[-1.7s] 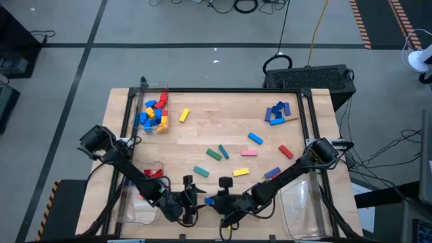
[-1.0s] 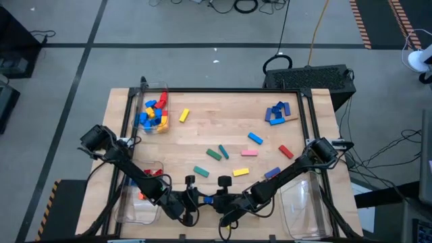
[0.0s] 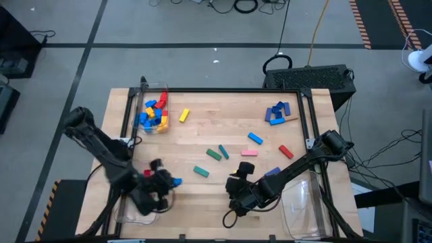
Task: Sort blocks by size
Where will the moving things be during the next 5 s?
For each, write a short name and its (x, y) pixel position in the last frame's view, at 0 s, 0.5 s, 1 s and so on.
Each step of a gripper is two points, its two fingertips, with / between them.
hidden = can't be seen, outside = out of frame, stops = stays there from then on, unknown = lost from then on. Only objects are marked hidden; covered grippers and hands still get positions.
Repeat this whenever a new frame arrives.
small blue block: (177, 182) hidden hidden (147, 184) hidden hidden hidden (148, 183) stops
robot's left gripper: (178, 180)/(179, 185) (149, 178)/(150, 182) (145, 177)/(148, 185) (150, 169)/(155, 180) (172, 147)/(177, 159) (199, 131)/(203, 143) (215, 125)/(218, 136) (214, 117)/(217, 128) (215, 117)/(218, 128) (212, 119)/(215, 130) (212, 120)/(215, 131)
robot's right gripper: (227, 186)/(230, 175) (238, 179)/(241, 169) (247, 175)/(250, 165) (258, 152)/(262, 143) (270, 125)/(275, 117) (281, 108)/(288, 102) (271, 106)/(276, 105) (278, 113)/(278, 113) (272, 106)/(272, 106) (278, 95)/(278, 95) (281, 103)/(281, 103)

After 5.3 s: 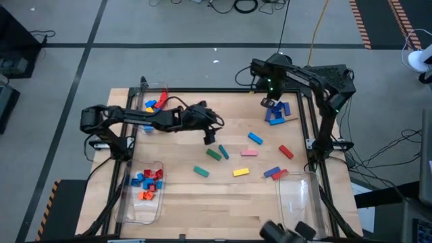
empty clear plastic container: (301, 205) (301, 205) (301, 205) (301, 205) (301, 205) (301, 205) (301, 204) (301, 204) (299, 202) (296, 201) (293, 199)
robot's left gripper: (219, 116)/(221, 128) (240, 120)/(241, 132) (240, 125)/(242, 136) (232, 107)/(234, 118) (218, 97)/(220, 109) (207, 100)/(209, 112) stops
robot's right gripper: (279, 100)/(279, 100) (293, 108)/(293, 108) (265, 116)/(265, 116) (263, 107)/(263, 107) (273, 109)/(273, 109) (272, 119)/(272, 119) (276, 113)/(276, 113) (279, 110)/(279, 110) (275, 111)/(275, 111) (286, 109)/(286, 109) (282, 105)/(282, 105)

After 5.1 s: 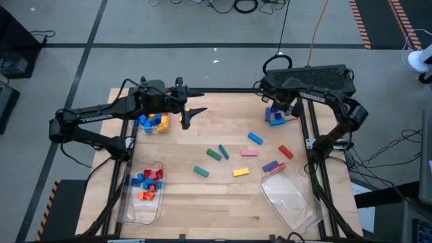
small blue block: (277, 116) hidden hidden (245, 126) (244, 126) (243, 126) (243, 126) hidden (221, 102) (219, 99) (219, 98)
robot's left gripper: (205, 95)/(208, 108) (205, 93)/(207, 107) (204, 96)/(206, 109) (204, 93)/(207, 107) (202, 93)/(206, 105) (199, 100)/(204, 110) (195, 97)/(201, 107) (200, 100)/(204, 110) (213, 95)/(216, 108) (217, 91)/(221, 104) (219, 90)/(223, 103)
robot's right gripper: (281, 108)/(281, 108) (278, 116)/(278, 116) (278, 115)/(278, 115) (259, 122)/(259, 122) (245, 120)/(246, 119) (236, 127)/(247, 121) (238, 131)/(246, 126) (226, 125)/(229, 123) (219, 105)/(221, 104) (217, 103)/(218, 102) (216, 102)/(217, 101)

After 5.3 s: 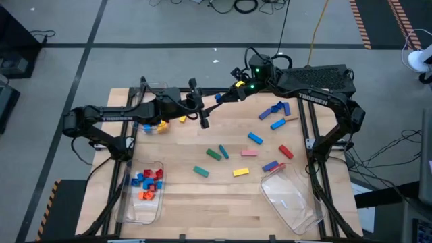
small blue block: (219, 97) (208, 95) (181, 123) (167, 144) (159, 159) (153, 171) stops
robot's left gripper: (220, 92)/(223, 102) (215, 90)/(218, 98) (183, 118)/(186, 124) (154, 155)/(156, 160) (145, 167)/(147, 173) (140, 166)/(145, 176) (154, 151)/(159, 162) (161, 143)/(166, 153) (162, 136)/(166, 147) stops
robot's right gripper: (216, 101)/(217, 101) (217, 99)/(218, 99) (229, 98)/(233, 96) (238, 104)/(247, 101) (246, 108)/(257, 104) (238, 119)/(250, 115) (239, 120)/(252, 117) (255, 109)/(268, 112) (266, 109)/(276, 117) (271, 104)/(278, 115) (270, 105)/(277, 114)

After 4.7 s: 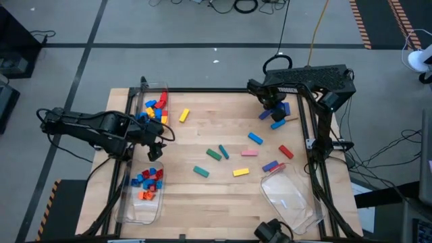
small blue block: hidden hidden hidden hidden (222, 91) (214, 102) (212, 104) (210, 104) (207, 107) (203, 109) (167, 147)
robot's left gripper: (162, 134)/(167, 145) (162, 132)/(167, 143) (167, 128)/(172, 138) (178, 113)/(183, 124) (193, 103)/(198, 114) (205, 99)/(210, 112) (213, 100)/(218, 114) (215, 100)/(219, 112) (216, 101)/(219, 109) (208, 105)/(210, 113) (171, 144)/(174, 149)
robot's right gripper: (268, 106)/(275, 115) (271, 106)/(276, 112) (272, 101)/(275, 104) (245, 88)/(249, 91) (218, 95)/(220, 96) (211, 108)/(212, 108) (211, 107)/(211, 108) (211, 108)/(211, 108) (211, 108)/(211, 108) (213, 94)/(214, 95) (222, 106)/(229, 107)

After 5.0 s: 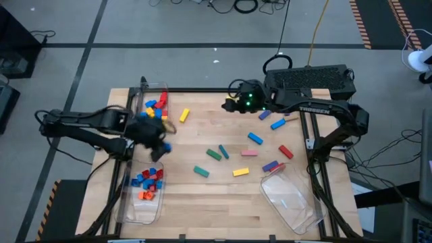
small blue block: (167, 147) hidden hidden hidden (138, 173) stops
empty clear plastic container: (292, 198) (292, 198) (292, 198) (292, 198) (292, 198) (292, 198) (291, 194) (290, 189) stops
long purple block: (270, 166) (270, 166) (270, 166) (270, 166) (270, 166) (270, 166) (267, 162) (265, 157) stops
long red block: (277, 169) (277, 169) (277, 169) (277, 169) (277, 169) (277, 169) (274, 165) (272, 161) stops
robot's left gripper: (171, 144)/(174, 149) (145, 163)/(147, 168) (140, 164)/(144, 171) (141, 161)/(146, 171) (147, 147)/(152, 158) (148, 144)/(154, 155) (149, 143)/(155, 153) (148, 144)/(156, 153) (148, 143)/(156, 152) (148, 144)/(156, 152) (149, 140)/(157, 149)
robot's right gripper: (222, 106)/(229, 107) (220, 120)/(228, 120) (224, 123)/(233, 124) (236, 109)/(243, 114) (268, 102)/(273, 109) (278, 103)/(282, 109) (276, 104)/(281, 110) (281, 99)/(286, 106) (279, 100)/(284, 107) (279, 104)/(283, 109) (271, 100)/(274, 103)

